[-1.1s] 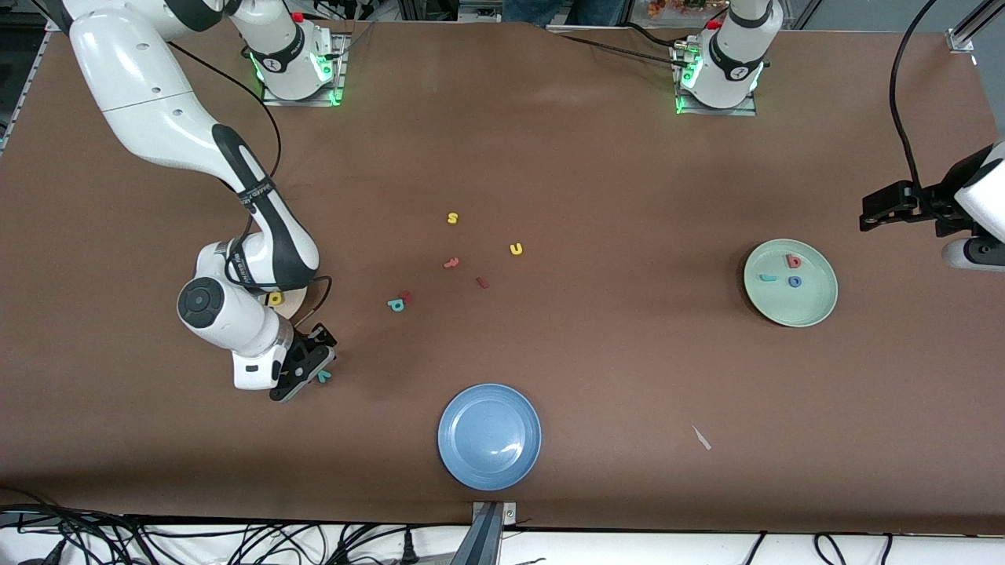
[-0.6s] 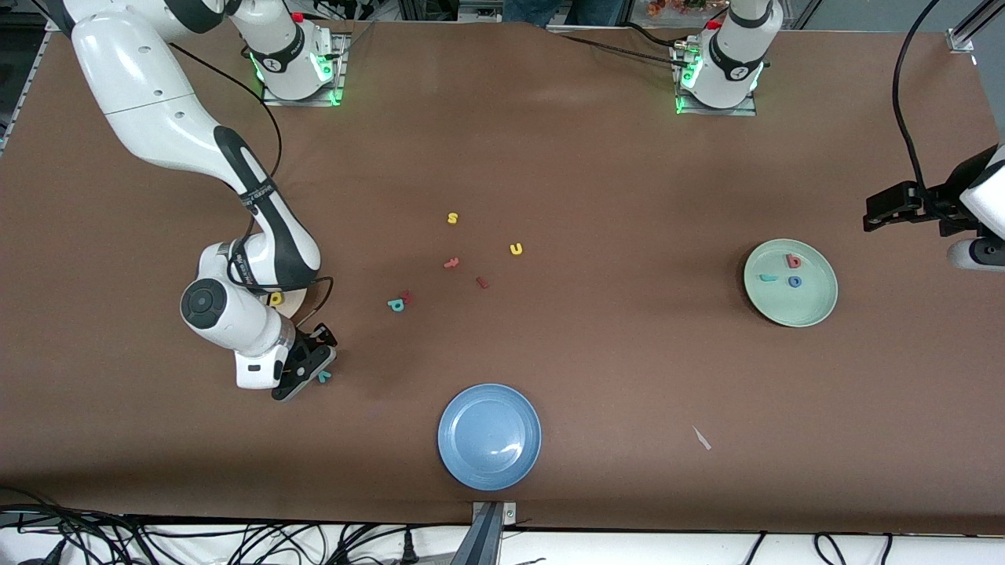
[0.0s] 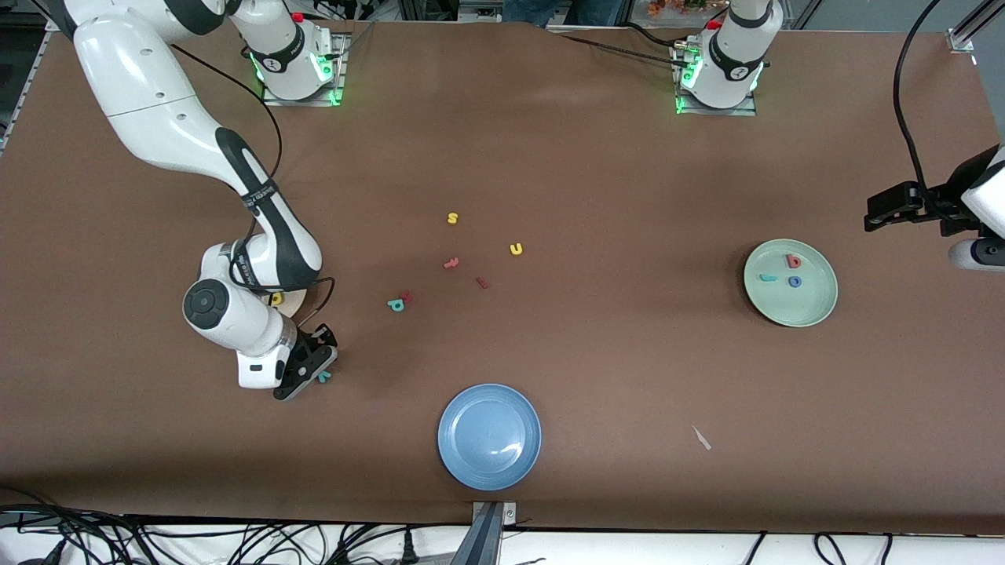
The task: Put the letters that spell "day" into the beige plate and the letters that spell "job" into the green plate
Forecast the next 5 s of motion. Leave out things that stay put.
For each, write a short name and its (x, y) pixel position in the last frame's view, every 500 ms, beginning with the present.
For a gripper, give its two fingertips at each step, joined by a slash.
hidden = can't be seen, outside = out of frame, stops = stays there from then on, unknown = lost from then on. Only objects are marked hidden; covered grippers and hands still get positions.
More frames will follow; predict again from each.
teal letter y: (324, 375) (325, 374) (315, 363) (299, 345) (283, 327) (272, 309) (263, 291) stops
robot's right gripper: (314, 375)/(332, 358) (317, 373)/(330, 362) (322, 371)/(326, 367) (317, 371)/(321, 367) (280, 335)/(284, 331) (235, 270)/(240, 266) (221, 269)/(232, 260) (211, 276)/(238, 254) (199, 269)/(232, 251) (176, 238)/(213, 222) (124, 198)/(168, 184)

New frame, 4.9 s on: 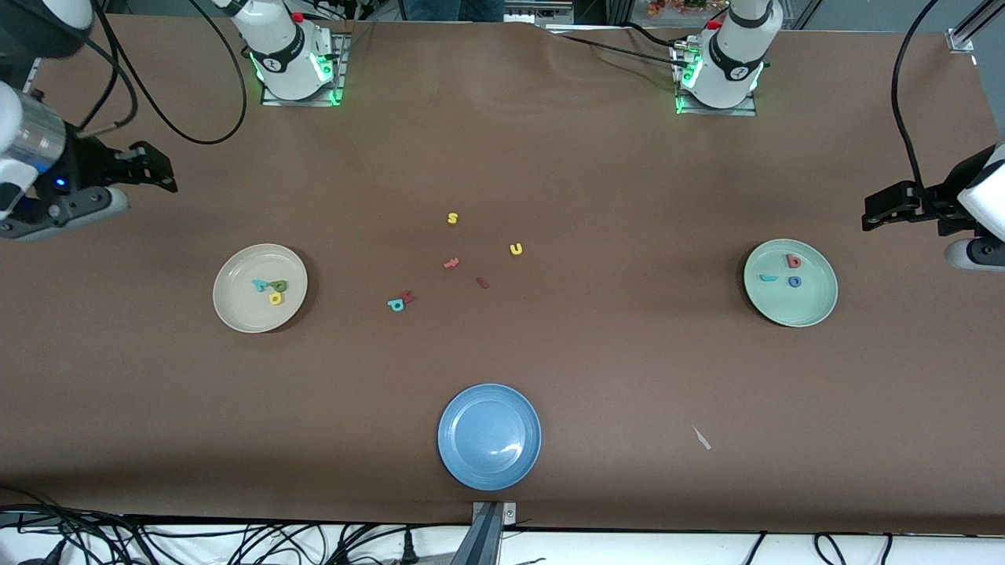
robot's right gripper: (130, 203)/(173, 188) (118, 194)/(164, 181) (120, 196)/(168, 183) (107, 196)/(168, 181) (92, 194)/(154, 184) (93, 198)/(154, 189) (77, 208)/(142, 203) stops

